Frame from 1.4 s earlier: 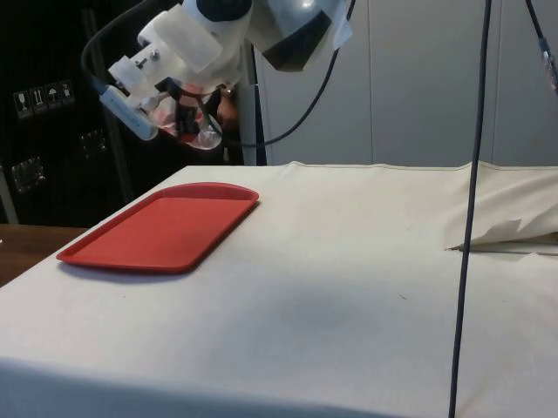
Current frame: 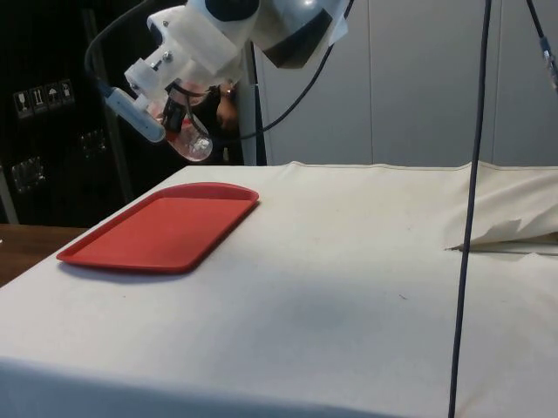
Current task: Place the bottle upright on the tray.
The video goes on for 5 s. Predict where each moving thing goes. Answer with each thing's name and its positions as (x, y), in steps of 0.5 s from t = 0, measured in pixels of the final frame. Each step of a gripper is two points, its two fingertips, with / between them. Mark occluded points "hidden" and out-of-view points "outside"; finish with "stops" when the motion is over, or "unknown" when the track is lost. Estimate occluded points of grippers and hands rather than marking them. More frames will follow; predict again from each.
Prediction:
clear plastic water bottle: (177, 127) (175, 129) (173, 132) (172, 134) (172, 135) (174, 136) (174, 139) (172, 148) (171, 156) (165, 161) (162, 166)
robot gripper: (171, 132)/(180, 115) (168, 131)/(180, 117) (164, 130)/(179, 118) (161, 130)/(179, 119) (161, 130)/(179, 121) (163, 131)/(181, 122) (164, 133)/(181, 125) (164, 142)/(179, 133) (164, 152)/(177, 140) (158, 158)/(171, 146) (155, 163)/(168, 151)

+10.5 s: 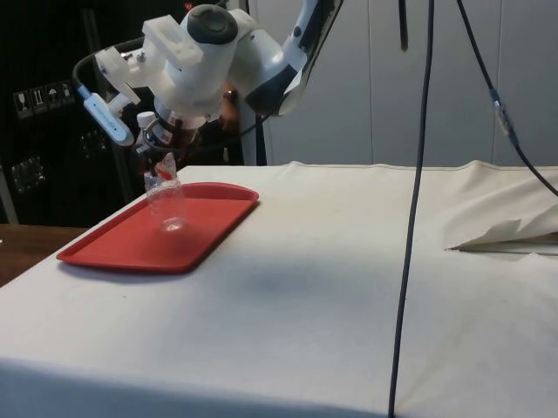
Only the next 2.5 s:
robot gripper: (153, 174)/(167, 161) (143, 174)/(176, 162) (138, 173)/(181, 162) (133, 161)/(179, 149) (137, 145)/(183, 132) (140, 121)/(186, 108)

